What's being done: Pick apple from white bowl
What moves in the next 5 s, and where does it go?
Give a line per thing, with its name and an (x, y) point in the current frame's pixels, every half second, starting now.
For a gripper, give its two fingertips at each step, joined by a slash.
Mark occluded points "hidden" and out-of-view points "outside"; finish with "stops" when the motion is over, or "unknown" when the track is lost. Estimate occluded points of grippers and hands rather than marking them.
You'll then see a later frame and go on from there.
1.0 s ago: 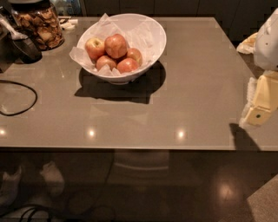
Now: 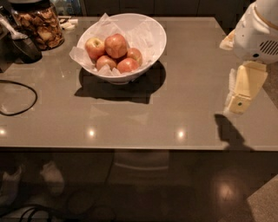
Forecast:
robot gripper: (231, 115)/(222, 46) (213, 103)/(207, 40) (195, 90)/(193, 34) (181, 80)/(181, 29) (172, 73)/(175, 25) (152, 56)/(159, 14) (145, 49)/(152, 10) (130, 45)/(138, 8) (117, 42)/(126, 7) (113, 44)/(121, 12) (112, 48)/(120, 16)

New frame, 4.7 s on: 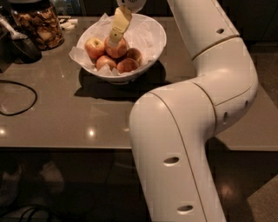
red apple: (116, 46) (116, 46) (116, 46) (116, 46) (116, 46) (116, 46) (116, 46) (116, 46) (116, 46) (116, 34) (120, 22)
robot gripper: (113, 45)/(121, 13) (112, 49)/(120, 18) (111, 52)/(119, 22) (110, 55)/(119, 25) (109, 58)/(118, 29) (109, 60)/(118, 32) (110, 59)/(118, 36) (111, 58)/(117, 40) (111, 58)/(117, 40) (111, 48)/(117, 29) (116, 38)/(122, 16)

